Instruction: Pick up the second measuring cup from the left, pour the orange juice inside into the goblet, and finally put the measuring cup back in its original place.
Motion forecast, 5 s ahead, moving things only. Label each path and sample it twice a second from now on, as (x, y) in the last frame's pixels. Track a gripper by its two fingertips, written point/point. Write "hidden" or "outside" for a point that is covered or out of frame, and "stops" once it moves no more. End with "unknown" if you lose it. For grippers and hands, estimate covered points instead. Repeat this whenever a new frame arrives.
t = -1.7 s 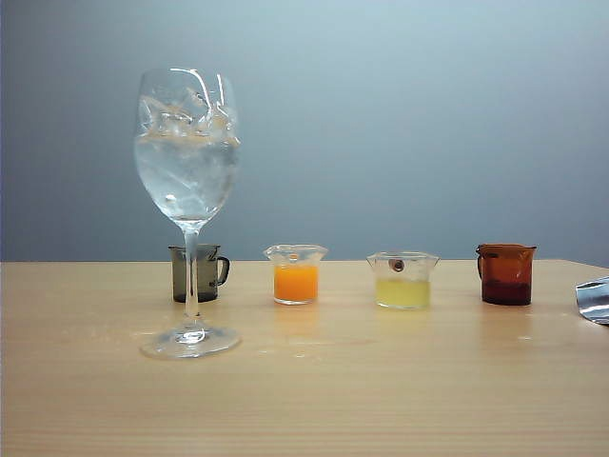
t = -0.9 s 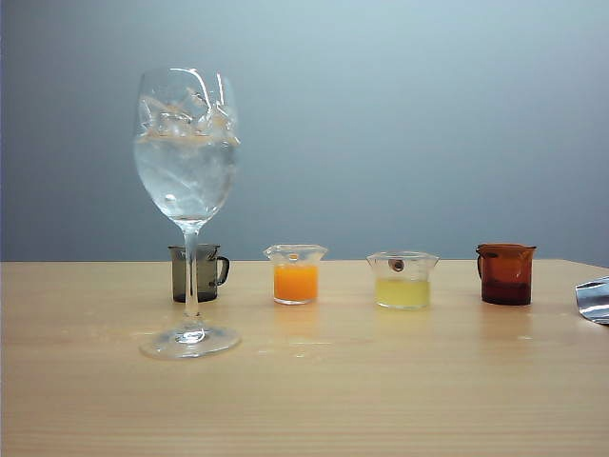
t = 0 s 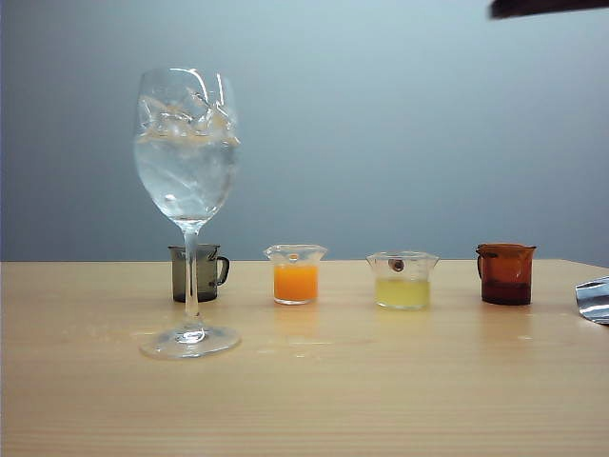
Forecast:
robot's right gripper: (484, 16)/(485, 17) (387, 97)/(388, 97) (339, 210)/(340, 210) (285, 257)/(348, 259) (265, 271)/(330, 272) (265, 270)/(328, 272) (260, 278)/(318, 279) (264, 285)/(322, 287) (265, 288)/(323, 291) stops

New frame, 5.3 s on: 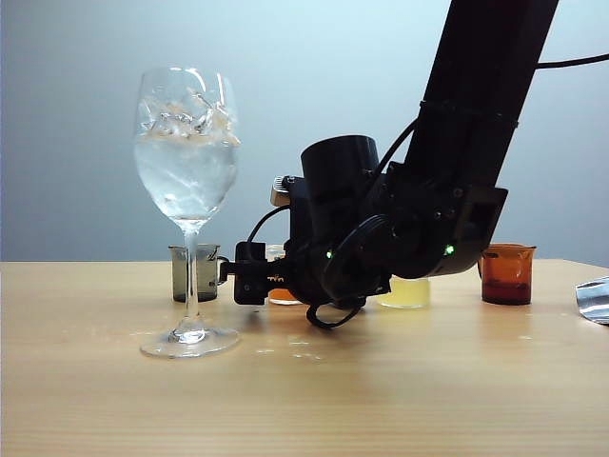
clear measuring cup for orange juice: (289, 274) (291, 274) (283, 275) (275, 276) (270, 276) (269, 270) (270, 255) (270, 221) (295, 160) (325, 93) (340, 31)
robot's right gripper: (254, 285)/(309, 288) (260, 283)/(309, 287) (253, 285)/(292, 287) (245, 287)/(290, 288) (244, 288)/(279, 288) (244, 287)/(279, 287) (245, 268)/(279, 269) (246, 231)/(280, 234) (275, 180)/(308, 185) (298, 109)/(332, 117) (321, 36)/(358, 48)

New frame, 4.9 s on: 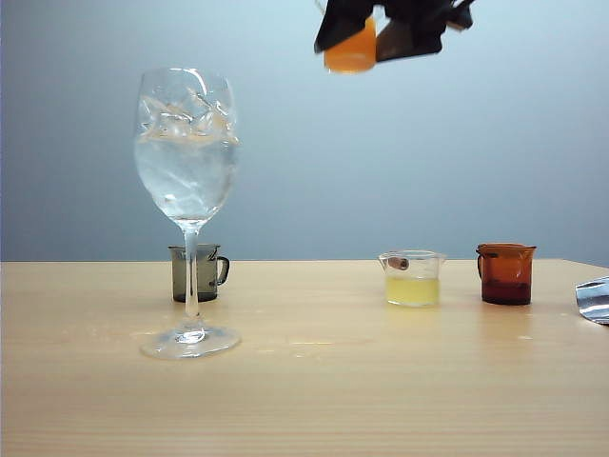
clear measuring cup for orange juice: (349, 34) (299, 14) (290, 30) (281, 37) (272, 46) (264, 49) (256, 50) (250, 49) (244, 47) (239, 46) (235, 46)
robot's right gripper: (321, 47)/(357, 58) (268, 24)/(309, 39) (261, 44)/(303, 56) (246, 46)/(287, 53) (247, 64)/(287, 66) (237, 69)/(278, 70) (229, 70)/(269, 70) (221, 67)/(261, 68) (217, 66)/(256, 66) (212, 68)/(249, 61) (214, 71)/(247, 58)

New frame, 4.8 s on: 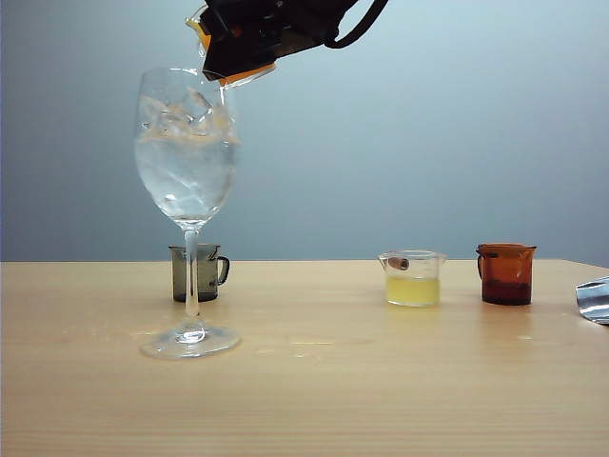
clear measuring cup for orange juice: (236, 46) (232, 47) (229, 47) (228, 47) (228, 48) (226, 43) (224, 40) stops
robot's right gripper: (213, 70)/(248, 59) (215, 73)/(245, 56) (216, 74)/(244, 54) (217, 76)/(243, 52) (222, 78)/(244, 51) (222, 76)/(242, 47) (221, 70)/(240, 39) (223, 72)/(238, 38) (223, 73)/(235, 36) stops

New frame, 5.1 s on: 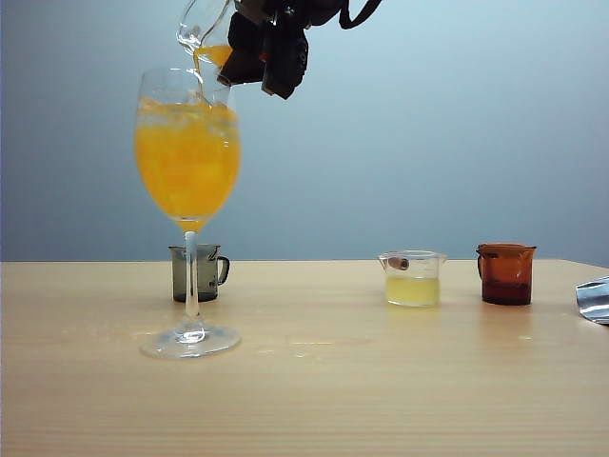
clear measuring cup for orange juice: (223, 37) (222, 32) (221, 28) (219, 25) (218, 22) (215, 20) (215, 20) (215, 20) (215, 20) (214, 20) (227, 24)
robot's right gripper: (225, 74)/(233, 34) (224, 68)/(231, 26) (225, 63)/(230, 20) (225, 62)/(227, 17) (221, 58)/(222, 11) (221, 58)/(218, 10) (220, 57)/(215, 8) (221, 57)/(214, 8) (221, 58)/(214, 8) (221, 57)/(214, 8) (227, 58)/(238, 18)

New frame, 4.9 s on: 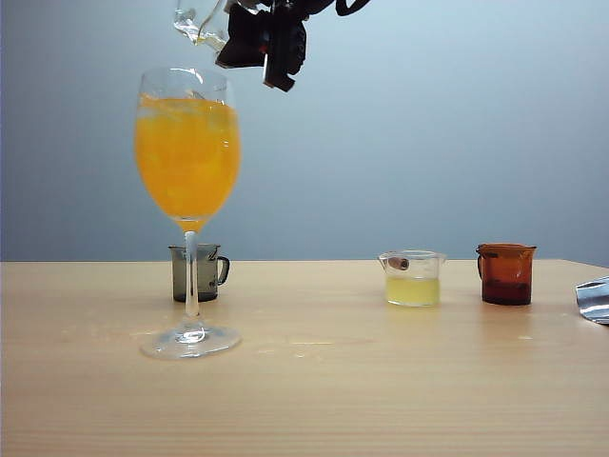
clear measuring cup for orange juice: (219, 22) (261, 34) (297, 64) (290, 139) (291, 181) (291, 210) (289, 230) (288, 239) (287, 241) (283, 244) (278, 259)
robot's right gripper: (222, 57)/(230, 15) (248, 61)/(275, 37) (281, 77)/(314, 71) (268, 167)/(300, 160) (266, 201)/(298, 194) (273, 222)/(305, 216) (269, 247)/(300, 240) (268, 255)/(299, 248) (267, 253)/(299, 247) (264, 258)/(295, 252) (258, 272)/(289, 267)

